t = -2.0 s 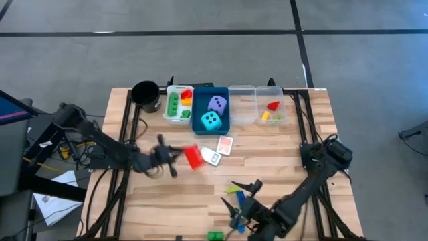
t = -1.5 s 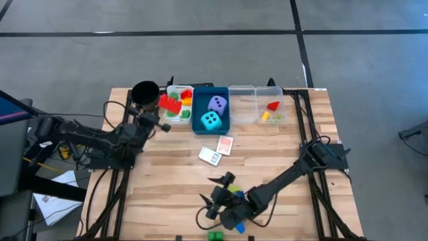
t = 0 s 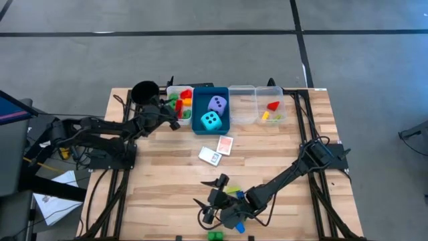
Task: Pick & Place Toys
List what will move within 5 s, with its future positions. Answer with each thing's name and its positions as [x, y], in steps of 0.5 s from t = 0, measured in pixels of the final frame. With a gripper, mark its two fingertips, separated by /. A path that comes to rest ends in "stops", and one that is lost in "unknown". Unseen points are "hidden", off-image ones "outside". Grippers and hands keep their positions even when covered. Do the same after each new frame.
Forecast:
robot's left gripper: [174, 100]/[180, 108] [194, 132]/[195, 144] [189, 174]/[186, 186] [193, 194]/[190, 206] [200, 204]/[197, 216] [197, 210]/[194, 221] [196, 213]/[193, 224] [201, 220]/[198, 232] [206, 226]/[203, 238] [205, 229]/[202, 240] [207, 233]/outside

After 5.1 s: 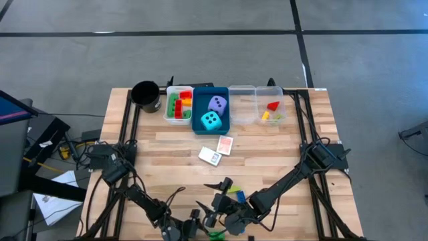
bright green brick: [217, 236] [218, 236] [223, 231] [226, 229] [227, 229] [227, 229] [227, 229] [227, 229] [227, 228] [227, 226] [223, 199]
dark green brick: hidden hidden hidden hidden hidden [240, 214] hidden [239, 214] [230, 210] [228, 210] hidden
dark blue brick: [241, 198] [241, 198] [241, 198] [241, 198] [241, 198] [241, 198] [241, 198] [241, 198] [250, 186] [253, 182] hidden
robot's left gripper: [209, 233]/outside [212, 227]/[210, 239] [220, 213]/[219, 224] [224, 202]/[224, 213] [222, 208]/[221, 219] [208, 191]/[206, 202] [182, 167]/[181, 178] [178, 163]/[176, 174] stops
robot's right gripper: [196, 200]/[204, 185] [196, 200]/[204, 185] [196, 201]/[204, 185] [197, 200]/[204, 184] [216, 190]/[225, 176] [235, 218]/[241, 201] [223, 228]/[229, 212] [228, 236]/[233, 220] [229, 235]/[233, 219] [230, 229]/[233, 219] [232, 220]/[234, 214]

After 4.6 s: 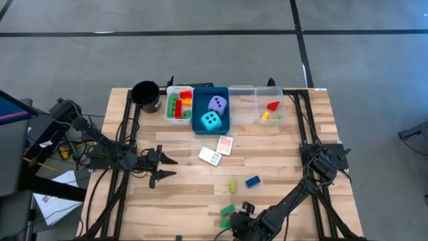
bright green brick: [227, 225] [222, 193] [216, 160] [200, 152] [191, 165] [187, 170] [186, 170] [185, 171] [186, 169] [180, 147] [172, 121]
dark green brick: [228, 210] hidden hidden [232, 195] stops
robot's left gripper: [178, 164]/[176, 173] [178, 164]/[176, 173] [178, 164]/[176, 173] [177, 166]/[176, 174] [177, 167]/[174, 179] [178, 163]/[175, 178] [186, 164]/[184, 180] [186, 167]/[185, 176] [186, 165]/[186, 172] [186, 159]/[186, 166] [169, 124]/[173, 129]
robot's right gripper: [231, 227]/[233, 220] [233, 213]/[235, 207] [220, 167]/[224, 162] [206, 145]/[209, 140] [194, 172]/[196, 165] [191, 173]/[193, 166] [190, 173]/[192, 166] [191, 173]/[192, 166] [189, 178]/[192, 166] [197, 186]/[202, 168] [221, 194]/[231, 178]

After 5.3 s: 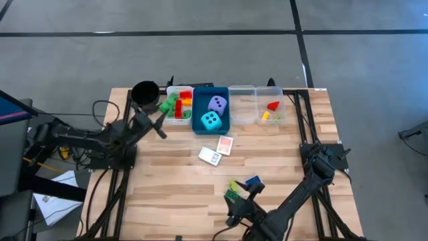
bright green brick: [167, 105] [171, 101] [174, 97] stops
dark green brick: [232, 195] [232, 195] [232, 195] [232, 195] [232, 195] [232, 195] [232, 195] [232, 195] [232, 195] [224, 184] [213, 169]
robot's left gripper: [165, 104]/[169, 109] [171, 97]/[175, 101] [175, 99]/[183, 109] [194, 145]/[191, 160] [193, 158]/[189, 174] [192, 158]/[189, 174] [201, 173]/[195, 188] [221, 187]/[215, 201] [234, 192]/[229, 207] [234, 200]/[229, 209] [230, 197]/[228, 203]
robot's right gripper: [224, 194]/[234, 180] [217, 198]/[227, 185] [195, 203]/[202, 187] [204, 220]/[207, 201] [238, 201]/[244, 182] [248, 201]/[254, 188] [237, 199]/[242, 185] [235, 191]/[241, 178] [233, 186]/[241, 173] stops

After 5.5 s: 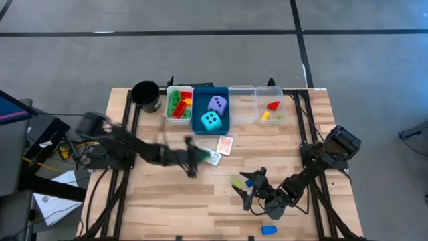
dark green brick: [203, 155] [182, 118] [172, 105] stops
robot's left gripper: [207, 152]/[207, 158] [179, 106]/[183, 111] [170, 94]/[179, 101] [195, 138]/[194, 149] [205, 164]/[201, 178] [215, 164]/[212, 177] [192, 127]/[195, 142] [171, 115]/[178, 128] [169, 111]/[176, 122] [164, 102]/[172, 112] [168, 102]/[175, 112]
robot's right gripper: [232, 185]/[239, 172] [230, 179]/[238, 168] [229, 178]/[237, 166] [229, 178]/[237, 166] [229, 177]/[237, 166] [229, 178]/[237, 166] [226, 177]/[234, 165] [218, 161]/[226, 152] [212, 161]/[219, 149] stops

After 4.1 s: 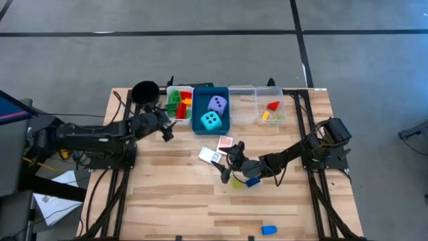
dark green brick: [171, 108] [171, 106] [171, 105] [171, 103] [171, 101] [177, 107] [183, 130] [173, 156] [167, 170] [190, 158] [204, 157]
robot's left gripper: [169, 110]/[176, 121] [164, 101]/[172, 111] [169, 103]/[175, 113] [169, 106]/[173, 113] [173, 104]/[175, 107] [181, 102]/[183, 106] [193, 126]/[193, 130] [185, 150]/[182, 154] [168, 175]/[163, 178] [200, 152]/[198, 156] [210, 155]/[209, 158]
robot's right gripper: [211, 161]/[219, 149] [212, 161]/[219, 148] [212, 161]/[219, 148] [212, 161]/[219, 148] [212, 161]/[219, 148] [214, 159]/[222, 146] [240, 167]/[247, 151] [245, 169]/[254, 154] [240, 163]/[250, 150] [236, 171]/[244, 154] [227, 172]/[232, 155]

